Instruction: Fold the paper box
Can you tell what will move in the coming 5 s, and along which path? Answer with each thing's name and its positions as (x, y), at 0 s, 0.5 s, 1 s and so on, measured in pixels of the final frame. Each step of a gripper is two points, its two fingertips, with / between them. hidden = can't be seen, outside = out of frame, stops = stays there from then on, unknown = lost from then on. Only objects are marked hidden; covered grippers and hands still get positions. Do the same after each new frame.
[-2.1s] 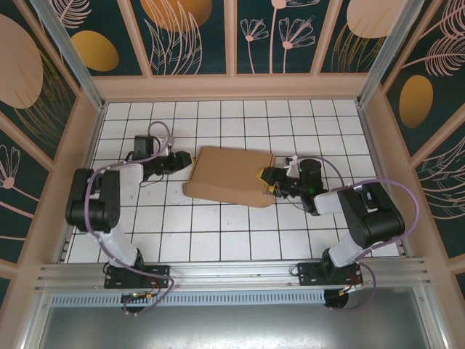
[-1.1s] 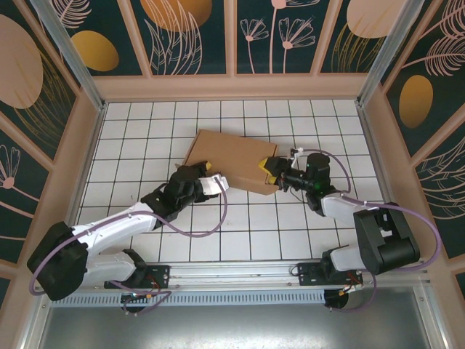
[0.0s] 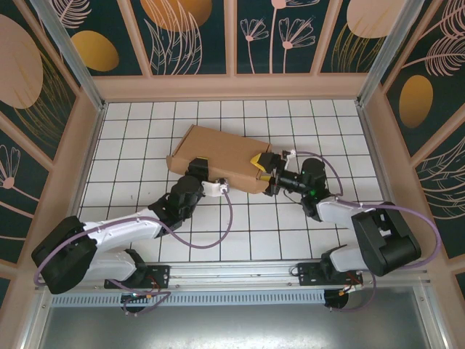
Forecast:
brown cardboard box: (222, 159) (231, 161) (231, 170) (231, 178) (231, 187) stops
robot's left gripper: (206, 159)/(206, 168) (210, 158)/(211, 172) (213, 183)/(212, 199) (219, 179)/(219, 194) (222, 176)/(223, 192) (226, 172)/(227, 189) (224, 146)/(231, 156) (218, 166)/(218, 166) stops
robot's right gripper: (252, 160)/(253, 177) (290, 156)/(301, 172) (271, 174)/(281, 182) (272, 170)/(284, 178) (276, 147)/(277, 147) (254, 169)/(256, 170) (255, 167)/(256, 168) (255, 168)/(259, 169) (283, 162)/(289, 165) (275, 168)/(284, 171) (270, 170)/(277, 171)

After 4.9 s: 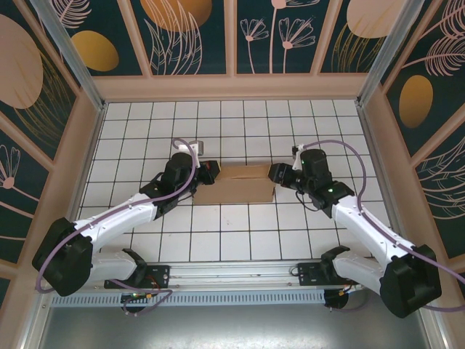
brown cardboard box: (233, 185) (231, 184) (231, 184) (231, 181) (230, 169) (230, 158) stops
robot's left gripper: (218, 164)/(218, 164) (192, 156)/(206, 154) (181, 170)/(197, 165) (188, 170)/(198, 165) (186, 159)/(194, 154) (188, 144)/(199, 137) (188, 145)/(201, 137) (179, 140)/(195, 133) (170, 118)/(188, 125) (168, 144)/(183, 156) (173, 146)/(185, 158)
robot's right gripper: (270, 171)/(279, 173) (270, 169)/(277, 171) (268, 169)/(276, 171) (268, 169)/(275, 171) (265, 153)/(272, 156) (265, 145)/(274, 149) (264, 142)/(274, 146) (264, 136)/(278, 141) (273, 126)/(281, 121) (269, 146)/(275, 135) (274, 147)/(280, 138)

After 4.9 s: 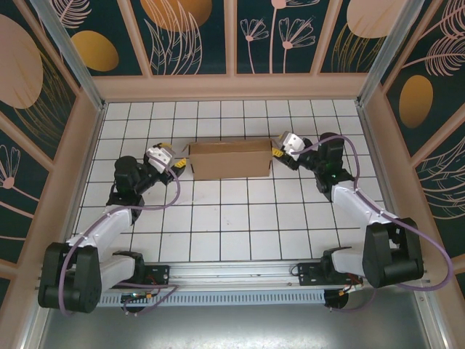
brown cardboard box: (231, 159) (231, 159) (231, 159) (231, 158) (229, 150) (229, 145) (228, 145) (229, 144) (229, 145) (229, 148) (229, 150)
robot's left gripper: (171, 146)/(184, 158) (176, 143)/(185, 152) (179, 140)/(184, 146) (183, 142)/(184, 143) (185, 139)/(185, 139) (187, 133)/(187, 133) (187, 130)/(188, 130) (188, 129)/(188, 129) (188, 130)/(188, 130) (186, 135)/(186, 135) (186, 137)/(186, 137)
robot's right gripper: (273, 148)/(279, 138) (274, 149)/(279, 141) (275, 142)/(277, 138) (275, 140)/(275, 140) (271, 135)/(271, 135) (269, 128)/(269, 128) (268, 128)/(268, 128) (269, 128)/(269, 128) (269, 129)/(269, 129) (270, 137)/(270, 137) (266, 140)/(275, 139)

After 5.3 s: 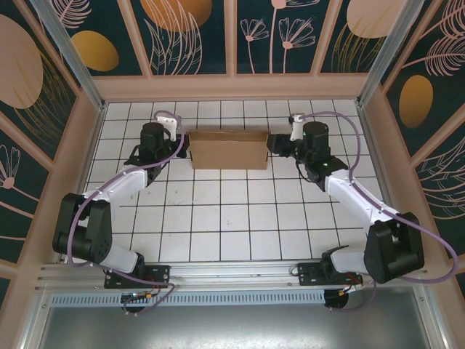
brown cardboard box: (229, 150) (229, 149) (230, 150) (230, 151) (229, 150) (228, 151) (230, 161) (233, 169) (233, 161) (232, 154) (232, 153)
robot's left gripper: (186, 137)/(187, 137) (187, 137)/(187, 137) (182, 149)/(192, 150) (180, 145)/(193, 144) (184, 146)/(192, 142) (188, 141)/(189, 141) (187, 168)/(187, 168) (182, 176)/(190, 173) (195, 164)/(198, 162) (184, 154)/(202, 146) (127, 153)/(154, 149)
robot's right gripper: (269, 137)/(282, 136) (268, 132)/(278, 135) (269, 135)/(277, 137) (269, 134)/(277, 136) (269, 134)/(277, 136) (265, 139)/(269, 140) (265, 176)/(270, 176) (268, 182)/(279, 183) (269, 168)/(274, 169) (265, 156)/(284, 161) (299, 149)/(325, 151)

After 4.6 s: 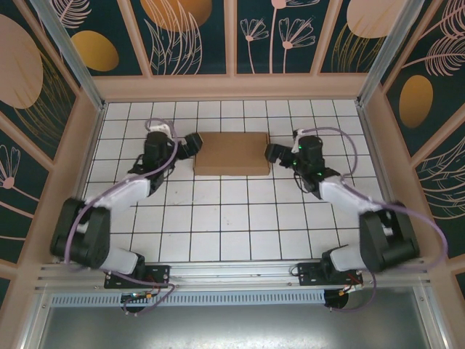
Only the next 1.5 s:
robot's left gripper: (177, 143)/(197, 137) (124, 165)/(150, 160) (125, 162)/(151, 158) (125, 159)/(151, 155)
robot's right gripper: (269, 148)/(290, 152) (303, 151)/(330, 154) (312, 165)/(337, 168) (315, 154)/(339, 157)

